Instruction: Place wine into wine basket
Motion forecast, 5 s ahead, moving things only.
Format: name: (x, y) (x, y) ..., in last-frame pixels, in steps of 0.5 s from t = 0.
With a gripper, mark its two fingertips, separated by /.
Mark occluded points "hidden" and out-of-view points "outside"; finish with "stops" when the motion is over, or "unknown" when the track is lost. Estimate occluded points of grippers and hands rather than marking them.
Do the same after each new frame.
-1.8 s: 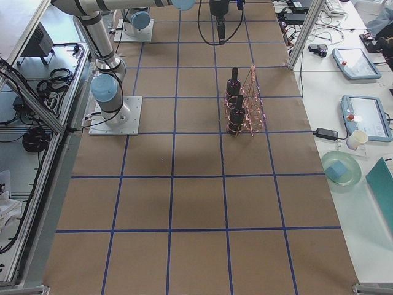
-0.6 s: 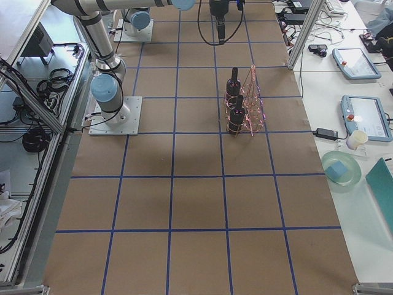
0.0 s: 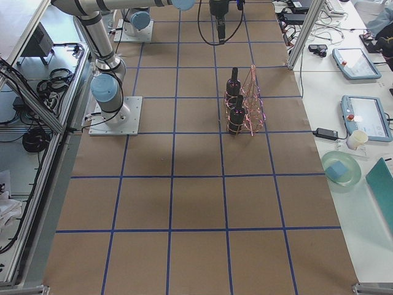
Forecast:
dark wine bottle: hidden hidden hidden hidden hidden hidden (221, 24) (210, 35) (202, 38) (198, 39) (194, 40)
robot's left gripper: outside outside outside outside outside outside (223, 5)/(224, 7) (212, 18)/(212, 20) (205, 21)/(205, 23) (200, 23)/(200, 26) (197, 23)/(198, 26)

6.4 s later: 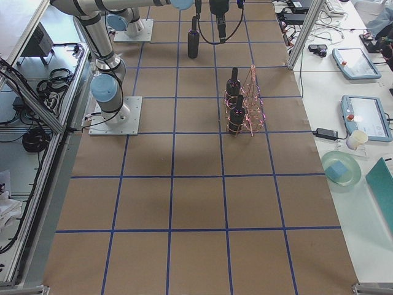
robot's left gripper: (197, 11)/(198, 19) outside/(206, 2) outside outside outside outside stops
robot's right gripper: (222, 30)/(223, 43) (221, 29)/(223, 42) (214, 14)/(213, 26) (206, 5)/(204, 16) (198, 10)/(196, 19) (196, 16)/(196, 24) (198, 17)/(198, 26) (198, 20)/(198, 26) stops

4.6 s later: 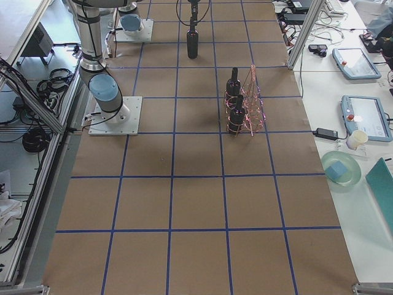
dark wine bottle: (192, 41) (192, 41) (192, 41) (192, 41) (192, 41) (192, 41) (192, 41) (192, 41) (195, 51) (198, 65) (201, 78)
robot's right gripper: (195, 20)/(195, 26) (195, 20)/(195, 26) (195, 21)/(195, 25) (195, 22)/(195, 23) (195, 20)/(195, 24) (193, 21)/(193, 28) (193, 23)/(193, 28) (193, 24)/(193, 28) (194, 22)/(194, 25) (196, 33)/(197, 37) (205, 59)/(207, 64)

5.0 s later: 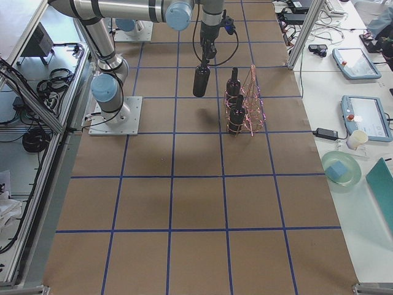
dark wine bottle: (201, 78) (216, 84) (225, 85) (234, 86) (242, 87) (240, 92) (237, 97) (236, 100) stops
robot's right gripper: (205, 59)/(207, 64) (218, 64)/(221, 68) (235, 62)/(238, 67) (243, 65)/(245, 69) (244, 68)/(247, 72) (241, 70)/(244, 75) (238, 75)/(240, 80) (236, 80)/(239, 84) (237, 77)/(242, 85) (237, 61)/(243, 74) (224, 33)/(226, 45)

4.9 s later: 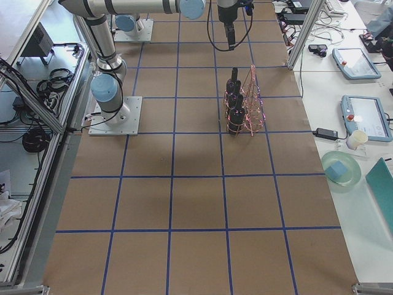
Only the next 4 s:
robot's right gripper: (229, 38)/(232, 50) (217, 31)/(217, 43) (215, 31)/(215, 43) (215, 30)/(215, 43) (214, 31)/(214, 44) (223, 33)/(224, 46) (217, 35)/(217, 47) (220, 34)/(220, 47) (222, 33)/(222, 46)

